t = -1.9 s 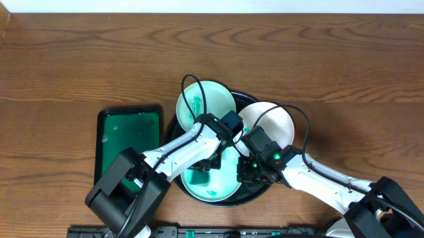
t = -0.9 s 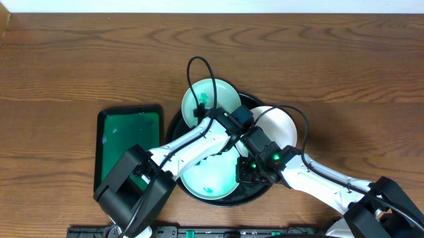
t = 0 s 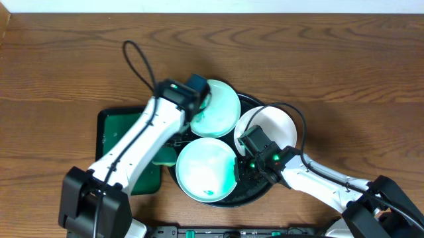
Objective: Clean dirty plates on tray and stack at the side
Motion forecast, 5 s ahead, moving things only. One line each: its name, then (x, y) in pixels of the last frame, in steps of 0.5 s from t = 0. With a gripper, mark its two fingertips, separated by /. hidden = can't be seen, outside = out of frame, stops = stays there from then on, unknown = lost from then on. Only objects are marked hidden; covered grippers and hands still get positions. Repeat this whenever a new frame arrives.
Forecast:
mint green plate: (207, 170) (208, 162) (215, 149) (227, 131) (229, 136) (220, 148) (211, 160) (213, 172) stops
green sponge: (164, 155) (162, 153) (154, 151) (147, 150) stops
robot's left gripper: (162, 142)/(164, 142) (163, 142)/(165, 142) (145, 138)/(146, 138) stops
robot's right gripper: (235, 173)/(235, 173) (234, 161)/(234, 161) (246, 140)/(246, 140) (256, 115)/(256, 115) (253, 116)/(253, 116) (243, 130)/(243, 130) (240, 161)/(240, 161) (235, 177)/(247, 178) (223, 152)/(236, 145) (227, 153)/(234, 143) (224, 162)/(229, 154)

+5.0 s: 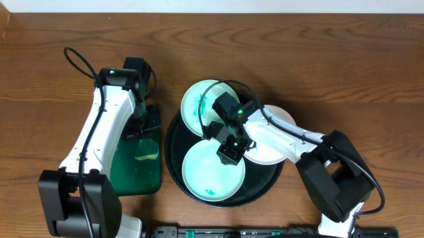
mint green plate: (213, 170) (213, 170) (214, 169) (215, 169) (215, 168) (216, 168) (215, 169) (213, 170) (210, 168) (216, 150) (207, 154)
mint green plate with scribbled stain: (211, 109) (211, 109) (211, 109) (211, 109) (211, 108) (211, 108) (212, 108) (213, 107) (219, 107) stops
white plate: (266, 134) (266, 134) (266, 134) (266, 134) (267, 134) (267, 133) (268, 134) (268, 135) (270, 141) stops
green sponge: (147, 149) (147, 149) (147, 149) (147, 149) (147, 149) (147, 149) (147, 149) (147, 149) (147, 149) (147, 149) (164, 143)
robot's left gripper: (142, 137)/(143, 136) (142, 137)/(143, 136) (142, 137)/(143, 136) (142, 136)/(143, 136) (142, 136)/(143, 136) (142, 136)/(143, 136) (142, 136)/(143, 136) (142, 136)/(143, 136) (142, 136)/(143, 136) (142, 136)/(144, 136) (161, 128)/(162, 127)
robot's right gripper: (224, 162)/(229, 154) (219, 158)/(224, 150) (218, 151)/(223, 142) (223, 149)/(227, 140) (217, 138)/(222, 129) (223, 145)/(227, 136) (226, 147)/(229, 143) (228, 146)/(228, 146) (230, 146)/(230, 146) (243, 132)/(243, 132) (234, 147)/(234, 147)

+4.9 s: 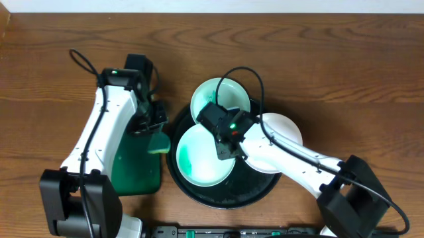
mint green plate: (206, 155) (210, 152) (211, 153) (212, 155) (211, 156) (211, 148) (213, 148) (214, 148) (212, 146) (221, 157) (227, 163)
mint green plate with scribbled stain: (221, 107) (221, 107) (222, 108) (223, 108) (224, 108) (242, 117) (241, 115) (240, 112) (244, 114) (236, 110) (228, 107)
white plate: (271, 143) (270, 143) (270, 144) (270, 145) (270, 148) (265, 170) (268, 168) (270, 165) (268, 171) (271, 161) (273, 154)
green sponge: (159, 143) (183, 143) (195, 149) (205, 155) (197, 165) (195, 158) (200, 157) (201, 155) (198, 153) (205, 160) (210, 165)
robot's left gripper: (154, 131)/(156, 131) (183, 132)/(184, 132) (200, 142)/(201, 142) (208, 148)/(209, 149) (195, 162)/(196, 162) (193, 141)/(194, 141) (201, 145)/(202, 146) (208, 141)/(209, 142) (195, 135)/(197, 135) (207, 149)/(208, 150) (214, 154)/(215, 154)

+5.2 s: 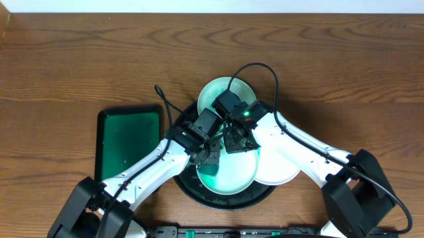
mint green plate: (227, 163) (221, 154) (211, 153) (211, 153) (211, 153) (209, 153) (207, 152) (206, 152) (206, 152) (210, 145) (211, 141)
mint green plate with scribbled stain: (227, 106) (234, 106) (243, 110) (243, 110) (243, 110) (245, 111) (248, 112) stops
white plate: (272, 153) (271, 163) (267, 173) stops
green sponge: (209, 166) (203, 163) (191, 162) (190, 161) (190, 161) (190, 162) (191, 163) (198, 164) (187, 148) (155, 151) (145, 155)
robot's left gripper: (207, 155)/(208, 155) (197, 150)/(198, 150) (188, 149)/(191, 149) (187, 149)/(190, 149) (187, 149)/(190, 149) (186, 150)/(189, 150) (188, 151)/(189, 151) (201, 153)/(202, 153) (180, 137)/(181, 137) (146, 140)/(147, 139) (136, 144)/(137, 143)
robot's right gripper: (239, 144)/(239, 144) (238, 145)/(238, 145) (226, 147)/(246, 143) (223, 142)/(243, 139) (229, 148)/(245, 147) (235, 149)/(239, 149) (235, 148)/(235, 148) (235, 148)/(235, 148) (235, 148)/(235, 148) (237, 138)/(237, 138) (234, 125)/(234, 125)

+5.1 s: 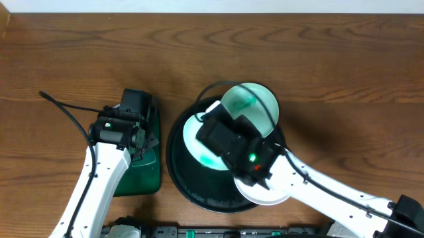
mint green plate: (211, 141) (212, 132) (213, 125) (213, 126) (207, 139) (270, 126) (333, 112) (349, 108) (354, 113) stops
robot's right gripper: (234, 124)/(234, 124) (228, 115)/(228, 115) (220, 116)/(220, 116) (222, 119)/(222, 119) (232, 127)/(232, 127) (326, 102)/(326, 102) (375, 119)/(375, 119) (377, 130)/(377, 130) (386, 121)/(393, 130) (338, 87)/(365, 99) (274, 99)/(304, 100)

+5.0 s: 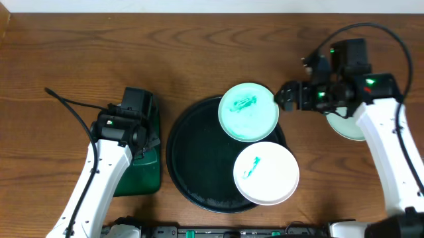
white plate: (266, 173) (266, 173) (266, 173) (266, 173) (266, 173) (258, 172) (248, 170) (231, 166) (226, 165) (224, 164) (221, 163)
green sponge: (145, 154) (145, 154) (145, 154) (145, 154) (145, 154) (145, 154) (150, 153) (159, 152) (179, 153) (201, 156) (223, 158)
robot's left gripper: (138, 143)/(139, 142) (138, 143)/(139, 142) (138, 143)/(139, 142) (138, 143)/(139, 142) (138, 143)/(139, 142) (138, 143)/(139, 142) (138, 143)/(139, 142) (149, 141)/(151, 141) (174, 143)/(175, 143) (207, 149)/(208, 149) (227, 154)/(228, 154)
robot's right gripper: (274, 99)/(304, 100) (267, 133)/(291, 142) (282, 155)/(311, 164) (279, 169)/(307, 177) (278, 175)/(303, 186) (285, 178)/(285, 178) (280, 179)/(280, 179) (259, 165)/(259, 165) (251, 165)/(251, 165) stops

